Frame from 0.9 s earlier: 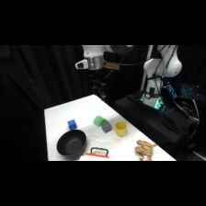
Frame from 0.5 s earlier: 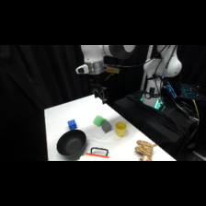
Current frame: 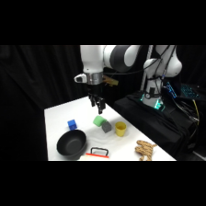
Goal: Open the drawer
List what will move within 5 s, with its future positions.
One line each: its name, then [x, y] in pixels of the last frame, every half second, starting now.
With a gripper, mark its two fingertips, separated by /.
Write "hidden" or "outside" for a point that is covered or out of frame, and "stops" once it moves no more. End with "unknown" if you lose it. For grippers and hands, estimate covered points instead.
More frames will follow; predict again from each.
red-fronted drawer with black handle: [97, 157] [97, 157] [97, 157] [97, 157] [97, 157] [97, 157] [97, 157] [95, 154] [94, 147] [93, 142] [93, 141]
light wooden cabinet: [94, 159] [94, 159] [94, 159] [94, 159] [94, 159] [94, 159] [94, 159] [95, 159] [95, 156] [96, 154] [96, 153]
gripper: [93, 106]/[100, 113] [93, 115]/[100, 124] [96, 126]/[103, 136] [97, 133]/[102, 144] [97, 137]/[102, 149] [98, 140]/[103, 152] [100, 142]/[104, 153] [96, 138]/[99, 149] [92, 131]/[94, 139] [91, 126]/[93, 135] [95, 121]/[98, 129]

